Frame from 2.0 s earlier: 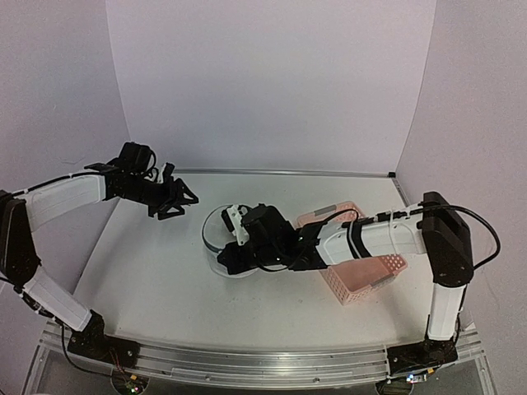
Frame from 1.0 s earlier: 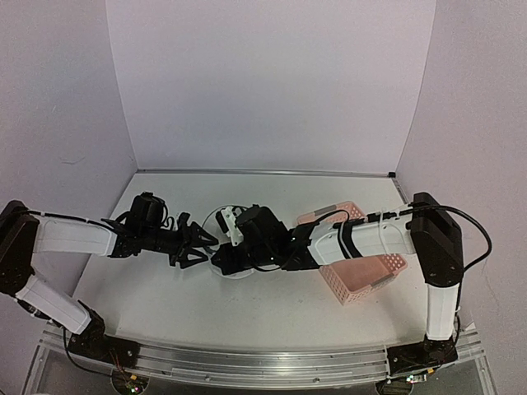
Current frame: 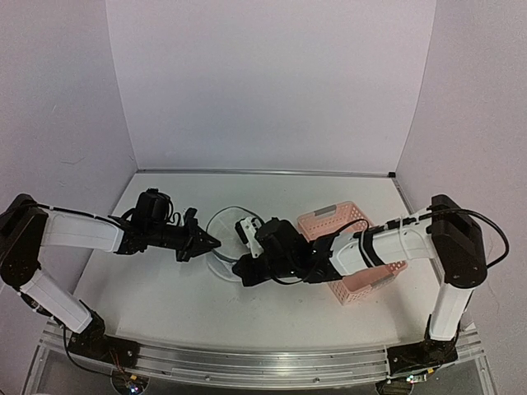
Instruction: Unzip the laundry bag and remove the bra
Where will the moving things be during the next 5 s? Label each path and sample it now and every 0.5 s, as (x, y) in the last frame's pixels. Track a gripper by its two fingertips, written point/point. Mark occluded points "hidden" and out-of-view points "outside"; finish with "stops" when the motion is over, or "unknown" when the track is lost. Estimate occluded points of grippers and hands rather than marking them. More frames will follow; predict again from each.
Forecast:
white mesh laundry bag: (235, 244) (236, 244) (236, 243) (237, 243) (238, 245) (237, 247) (238, 249) (238, 248) (239, 244) (241, 243) (241, 256)
robot's left gripper: (219, 245)/(219, 244) (219, 245)/(220, 244) (221, 242)/(222, 242) (221, 243)/(221, 242) (221, 245)/(222, 245) (218, 247)/(219, 246) (220, 249)/(220, 249) (220, 249)/(220, 249) (217, 240)/(227, 236) (189, 211)/(203, 202) (194, 218)/(207, 209)
robot's right gripper: (235, 269)/(235, 269) (249, 267)/(249, 267) (253, 261)/(254, 260) (256, 264)/(267, 259) (269, 244)/(289, 233) (266, 224)/(285, 219) (256, 240)/(268, 240) (255, 238)/(256, 238) (258, 234)/(258, 234) (262, 217)/(262, 217) (259, 244)/(259, 244)

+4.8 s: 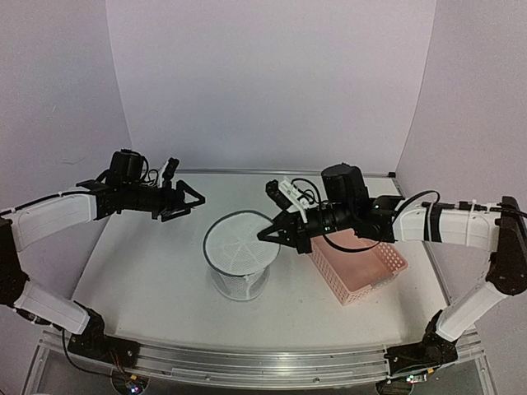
white mesh laundry bag: (241, 253) (240, 264) (242, 265) (242, 264) (243, 270) (241, 270) (238, 255) (241, 256) (242, 260) stops
orange bra with black straps: hidden (244, 252) (246, 252) (246, 251) (242, 249) (233, 240) (220, 228) (220, 229) (220, 234) stops
robot's left gripper: (190, 209)/(204, 200) (207, 227)/(220, 221) (217, 223)/(235, 224) (226, 232)/(240, 235) (230, 235)/(231, 235) (219, 226)/(220, 226) (199, 223)/(200, 223) (201, 222)/(202, 222) (201, 229)/(201, 229) stops
robot's right gripper: (259, 236)/(259, 235) (255, 259)/(255, 258) (253, 278)/(253, 277) (253, 279)/(253, 278) (258, 285)/(257, 278) (280, 292)/(279, 276) (292, 277)/(299, 257) (253, 238)/(270, 220) (233, 239)/(248, 235) (232, 240)/(247, 243) (225, 243)/(239, 247)

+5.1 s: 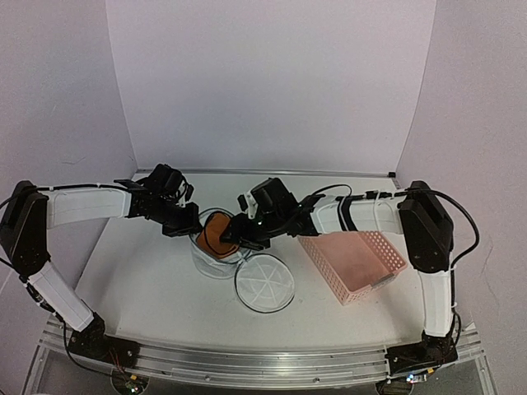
white mesh laundry bag: (241, 260) (241, 260) (242, 262) (239, 271) stops
orange bra with black straps: (219, 235) (219, 236) (225, 229) (228, 212) (253, 197) (300, 204) (346, 221) (346, 230) (340, 232) stops
robot's right gripper: (221, 240)/(234, 244) (223, 244)/(224, 245) (233, 237)/(234, 237) (238, 220)/(239, 220) (260, 204)/(261, 205) (321, 193)/(322, 194) (356, 231)/(357, 231) (352, 242)/(353, 242) (340, 240)/(344, 242) (337, 234)/(348, 241) (347, 217)/(361, 225)

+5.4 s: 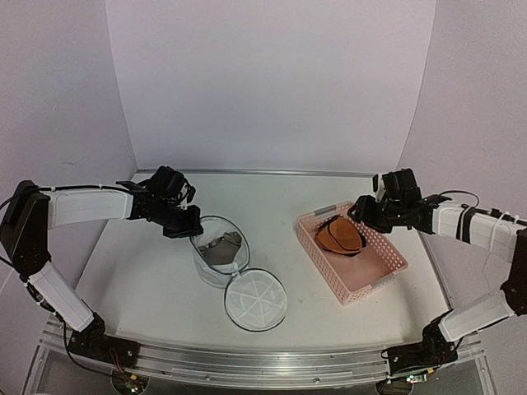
white mesh laundry bag: (239, 273) (239, 273) (240, 274) (243, 275) (246, 277) (245, 279) (244, 280) (244, 279) (244, 279) (244, 281) (245, 284)
robot's left gripper: (201, 232)/(201, 231) (201, 232)/(201, 231) (201, 232)/(202, 232) (204, 234)/(204, 234) (207, 238)/(208, 238) (208, 242)/(209, 242) stops
robot's right gripper: (348, 212)/(363, 219) (298, 200)/(316, 202) (230, 221)/(250, 217) (210, 257)/(228, 251) (228, 265)/(251, 256) (220, 266)/(242, 259) (219, 259)/(241, 251) (212, 248)/(234, 240) (212, 257)/(235, 248) (212, 261)/(234, 253) (223, 260)/(224, 260)

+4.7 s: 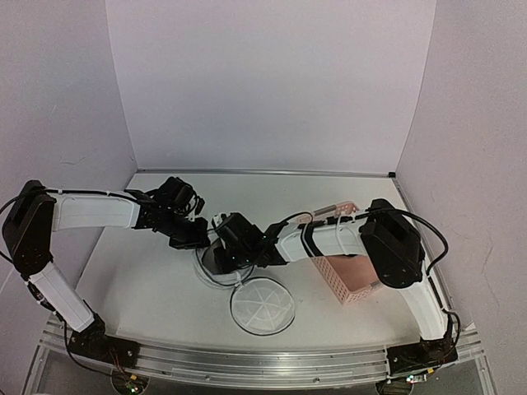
white mesh laundry bag: (245, 281) (245, 286) (245, 286) (248, 277) (250, 269) (256, 262) (256, 257) (256, 252) (255, 256) (248, 260) (237, 257)
grey bra: (222, 257) (223, 258) (226, 254) (230, 239) (234, 224) (247, 208) (255, 194) (257, 185) (251, 191) (244, 198) (263, 177)
robot's left gripper: (208, 244)/(209, 244) (207, 244)/(208, 244) (206, 242)/(206, 242) (209, 240)/(210, 240) (209, 241)/(210, 241) (215, 239)/(215, 239) (213, 239)/(214, 238) (216, 235)/(216, 235) (218, 223)/(218, 223) (218, 212)/(219, 212) (217, 216)/(217, 216)
robot's right gripper: (218, 260)/(228, 256) (225, 261)/(227, 261) (231, 260)/(232, 259) (239, 241)/(240, 240) (244, 224)/(246, 224) (259, 205)/(260, 205) (268, 183)/(269, 183) (271, 176)/(272, 176) (260, 185)/(262, 185) (252, 181)/(253, 181) (273, 142)/(274, 142)

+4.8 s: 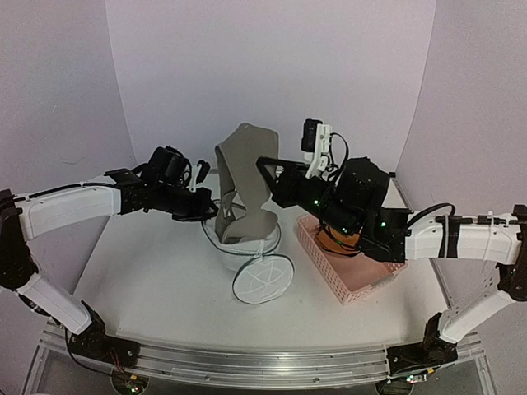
white mesh laundry bag: (249, 252) (224, 263) (223, 265) (223, 265) (223, 265) (223, 266) (225, 269) (227, 271) (227, 271) (226, 272) (224, 275)
grey bra: (247, 185) (282, 167) (324, 163) (349, 177) (359, 213) (354, 240) (349, 248) stops
robot's left gripper: (217, 213)/(218, 213) (215, 218)/(215, 218) (212, 219)/(213, 219) (212, 219)/(212, 219) (212, 220)/(212, 220) (212, 222)/(213, 222) (209, 227)/(210, 227) (208, 227)/(209, 227) (208, 227)/(209, 227) (203, 230)/(204, 230) (193, 244)/(193, 244)
robot's right gripper: (259, 161)/(261, 162) (295, 126)/(297, 127) (339, 118)/(340, 118) (361, 147)/(363, 147) (368, 192)/(370, 192) (363, 222)/(365, 222) (349, 226)/(359, 226) (348, 207)/(368, 208) (349, 191)/(370, 194) (300, 214)/(319, 212) (269, 267)/(288, 265)

